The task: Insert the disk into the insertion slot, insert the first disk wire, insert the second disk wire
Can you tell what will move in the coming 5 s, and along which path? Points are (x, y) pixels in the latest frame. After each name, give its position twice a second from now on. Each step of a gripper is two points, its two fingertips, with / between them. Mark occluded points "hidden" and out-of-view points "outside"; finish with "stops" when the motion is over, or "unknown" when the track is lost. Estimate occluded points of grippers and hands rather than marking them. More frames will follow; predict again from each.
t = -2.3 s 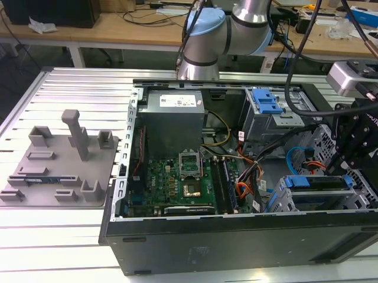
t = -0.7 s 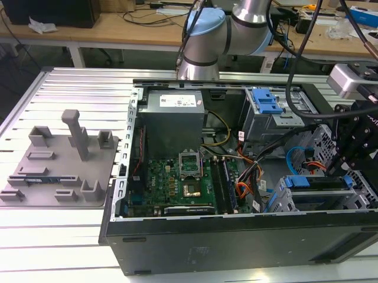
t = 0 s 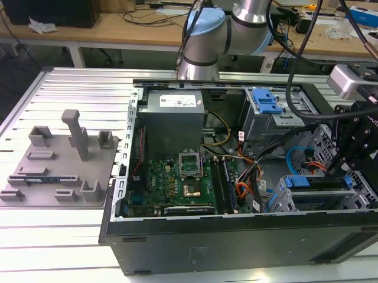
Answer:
gripper: (336, 170)/(338, 173) (336, 171)/(338, 174) (336, 171)/(338, 174) (336, 172)/(338, 175) (335, 173)/(337, 176) (334, 174)/(336, 178) (332, 175)/(334, 179) (334, 165)/(342, 178) (340, 154)/(350, 166) stops

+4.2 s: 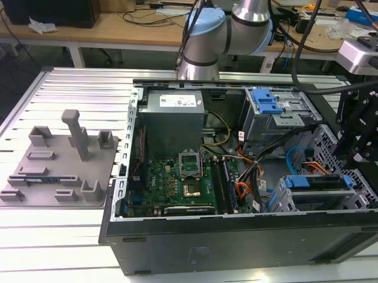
gripper: (341, 154)/(350, 167) (341, 154)/(350, 167) (341, 155)/(351, 168) (341, 154)/(350, 167) (331, 145)/(340, 156) (318, 140)/(327, 150) (317, 144)/(326, 153) (315, 142)/(325, 151) (313, 144)/(322, 152) (311, 147)/(320, 155) (310, 148)/(319, 157)

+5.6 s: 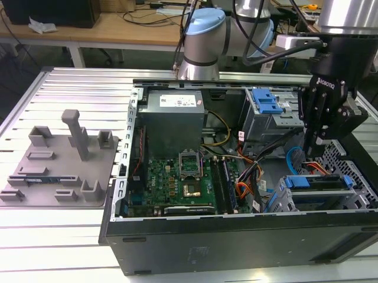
gripper: (309, 149)/(317, 157) (310, 151)/(316, 157) (311, 153)/(313, 156) (310, 154)/(313, 157) (311, 155)/(313, 157) (319, 154)/(321, 156) (316, 150)/(318, 152) (318, 154)/(320, 157) (317, 154)/(318, 156) (317, 156)/(319, 158) (317, 158)/(319, 160)

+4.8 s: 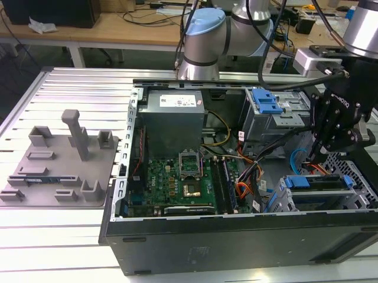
gripper: (317, 157)/(319, 160) (322, 158)/(324, 160) (322, 158)/(324, 160) (323, 162)/(325, 165) (323, 164)/(324, 167) (324, 166)/(325, 169) (325, 169)/(327, 172) stops

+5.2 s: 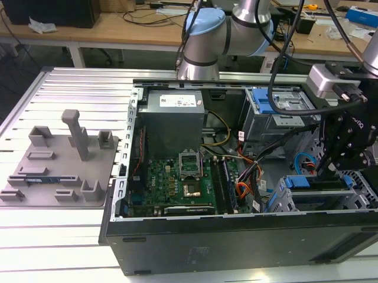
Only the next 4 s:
gripper: (325, 172)/(327, 175) (325, 172)/(326, 175) (324, 173)/(326, 176) (323, 174)/(325, 177) (323, 176)/(325, 179) (326, 163)/(334, 176) (333, 154)/(342, 167) (337, 159)/(338, 161) (337, 160)/(338, 160)

